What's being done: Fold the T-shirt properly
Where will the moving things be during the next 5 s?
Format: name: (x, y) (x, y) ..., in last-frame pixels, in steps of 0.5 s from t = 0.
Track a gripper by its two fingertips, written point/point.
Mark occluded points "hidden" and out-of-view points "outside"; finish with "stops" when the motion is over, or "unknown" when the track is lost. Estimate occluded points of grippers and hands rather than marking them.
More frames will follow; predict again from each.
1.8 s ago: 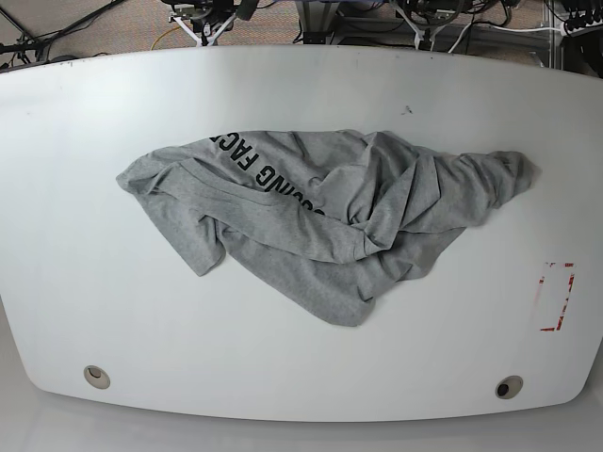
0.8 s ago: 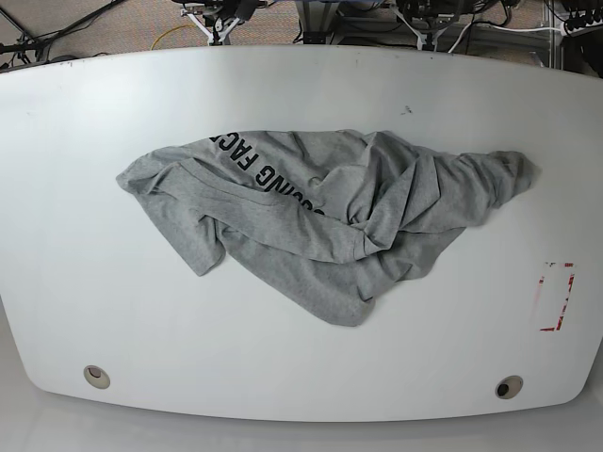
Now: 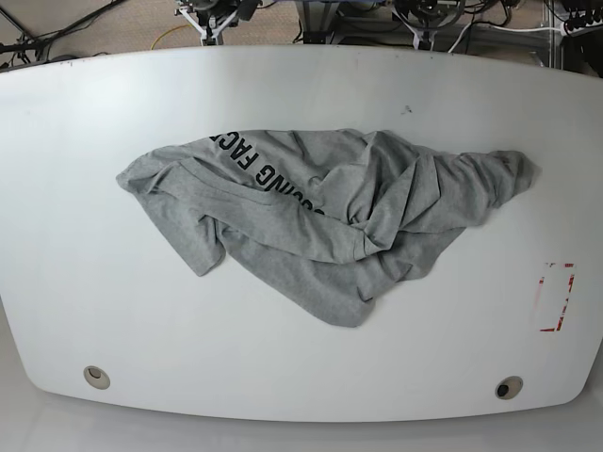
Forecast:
robot's left gripper: (420, 23)/(404, 22) (426, 8)/(409, 6) outside (488, 12)/(468, 7) (517, 38)/(495, 33) (522, 59)/(488, 53) (522, 80)/(480, 78) (531, 107)/(488, 107) (535, 129)/(491, 129) (538, 141)/(494, 140) (540, 151)/(495, 150)
robot's right gripper: (231, 25)/(225, 26) (224, 7)/(218, 8) outside outside (190, 10)/(183, 9) (171, 76)/(163, 76) (178, 142)/(156, 143) (260, 189)/(238, 201) (308, 207)/(290, 223) (302, 212)/(285, 227) (289, 200)/(273, 215)

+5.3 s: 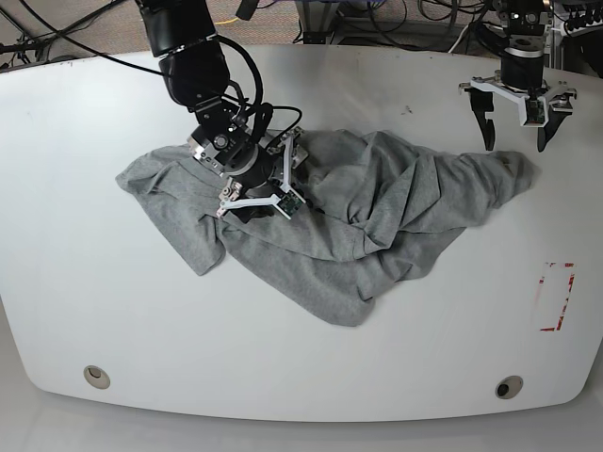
robot's left gripper: (540, 151)/(495, 151) (539, 150)/(495, 149) (539, 149)/(494, 149) (540, 151)/(495, 150) (539, 148)/(494, 148) (539, 148)/(495, 148) (539, 149)/(495, 148) (539, 149)/(495, 148) (540, 156)/(495, 157) (557, 167)/(519, 180) (542, 175)/(507, 190)
robot's right gripper: (299, 188)/(271, 215) (300, 197)/(272, 223) (296, 219)/(268, 246) (273, 235)/(241, 259) (301, 204)/(271, 231) (309, 190)/(281, 218) (301, 201)/(274, 228) (290, 215)/(282, 223) (290, 222)/(287, 224) (282, 223)/(280, 225) (273, 230)/(270, 232)

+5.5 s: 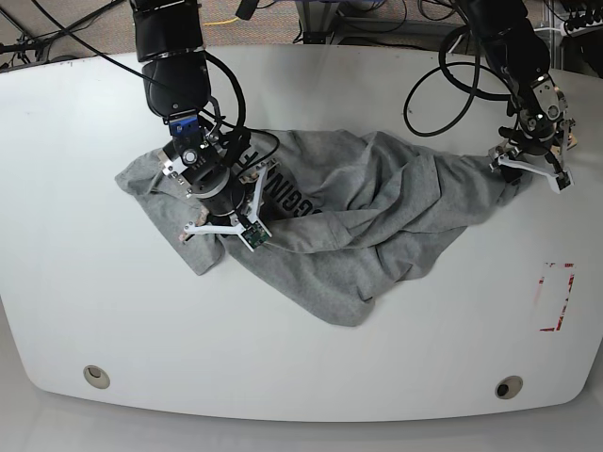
grey T-shirt with black lettering: (324, 213) (324, 213) (322, 215) (329, 243) (341, 282) (375, 361) (392, 393) (366, 328) (331, 257) (330, 229) (332, 220)
robot's left gripper: (550, 168)/(519, 185) (537, 186)/(504, 200) (517, 201)/(515, 201) (552, 250)/(550, 251) (582, 326)/(581, 326) outside outside outside (575, 248)/(574, 248) (547, 175)/(545, 175) (554, 163)/(552, 163)
robot's right gripper: (256, 235)/(253, 237) (253, 234)/(250, 236) (253, 236)/(250, 238) (217, 280)/(214, 282) (187, 370)/(183, 372) outside outside (105, 360)/(101, 361) (133, 254)/(129, 256) (163, 189)/(160, 190) (174, 156)/(163, 161)

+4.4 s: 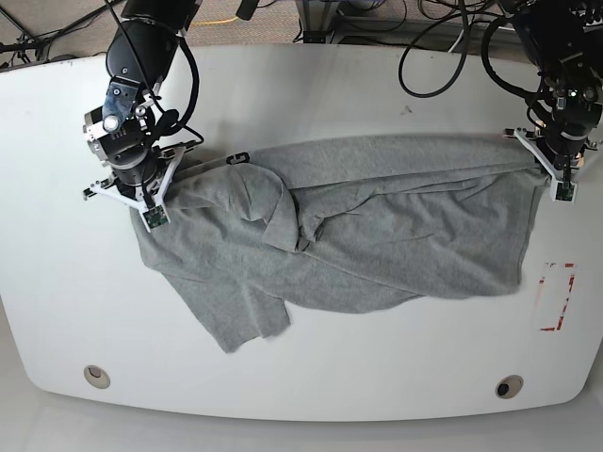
grey T-shirt with black lettering: (330, 232) (332, 220) (332, 219) (332, 219) (332, 219) (332, 219) (327, 219) stops
robot's left gripper: (549, 179)/(547, 178) (554, 164)/(553, 164) (550, 164)/(549, 164) (551, 164)/(549, 163) (546, 164)/(545, 164) (546, 165)/(544, 165) (546, 165)/(544, 165) (545, 165)/(544, 165) (546, 165)/(544, 164) (546, 166)/(544, 166) (545, 170)/(544, 170)
robot's right gripper: (157, 200)/(153, 201) (168, 164)/(163, 166) (195, 159)/(167, 168) (271, 133)/(246, 151) (274, 154)/(249, 173) (255, 155)/(235, 171) (243, 164)/(241, 166) (208, 200)/(205, 202) (204, 236)/(197, 241) (202, 228)/(174, 247) (203, 222)/(175, 241)

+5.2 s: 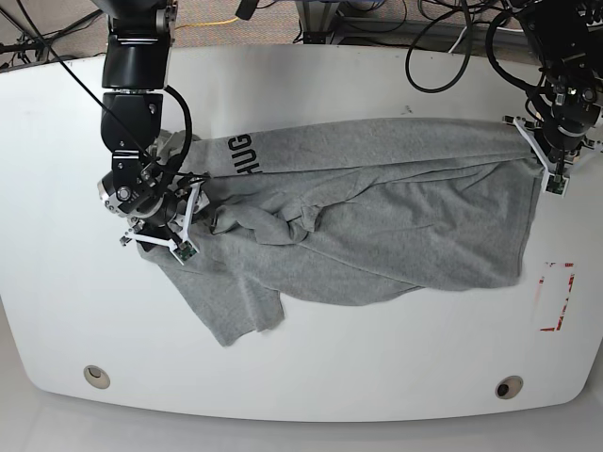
grey T-shirt with black lettering: (326, 219) (326, 219) (326, 219) (326, 219) (326, 219) (326, 219) (326, 220) (326, 222) (325, 228) (328, 255) (337, 314)
robot's left gripper: (545, 170)/(544, 170) (545, 170)/(544, 170) (545, 176)/(544, 176) (545, 176)/(544, 176) (545, 176)/(543, 176) (546, 180)/(545, 179) (545, 179)/(544, 179) (546, 186)/(545, 185) (552, 213)/(550, 213) (538, 295)/(537, 295) (548, 366)/(546, 366)
robot's right gripper: (202, 220)/(176, 238) (182, 224)/(161, 234) (190, 215)/(166, 227) (200, 219)/(173, 231) (227, 220)/(200, 236) (228, 228)/(202, 244) (218, 224)/(191, 240) (207, 228)/(205, 229) (174, 214)/(172, 215) (141, 254)/(139, 255) (114, 333)/(112, 334)

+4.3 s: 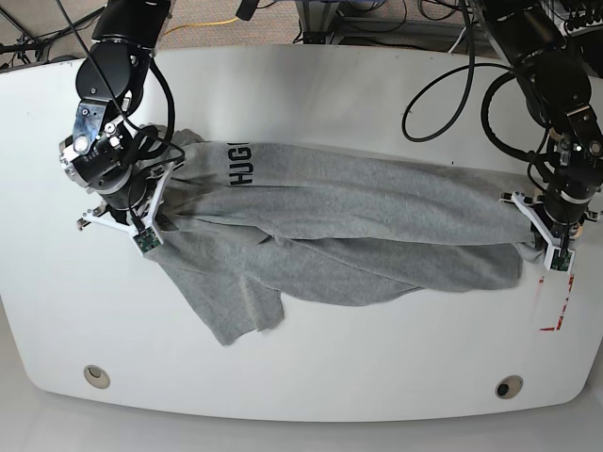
grey T-shirt with black lettering: (324, 232) (334, 290) (343, 349) (348, 390) (336, 363) (325, 335) (318, 284) (317, 254) (318, 238) (318, 233) (318, 239)
robot's left gripper: (544, 258)/(542, 257) (537, 338)/(535, 338) (580, 445)/(578, 445) outside outside (563, 411)/(560, 411) (537, 304)/(535, 303) (532, 208)/(530, 208) (530, 176)/(529, 175) (527, 187)/(526, 187) (525, 216)/(524, 215)
robot's right gripper: (155, 225)/(153, 226) (118, 301)/(115, 302) (91, 406)/(89, 407) outside outside (70, 395)/(68, 396) (102, 279)/(100, 280) (120, 204)/(118, 205) (136, 150)/(134, 151) (139, 149)/(137, 150) (145, 178)/(143, 179)

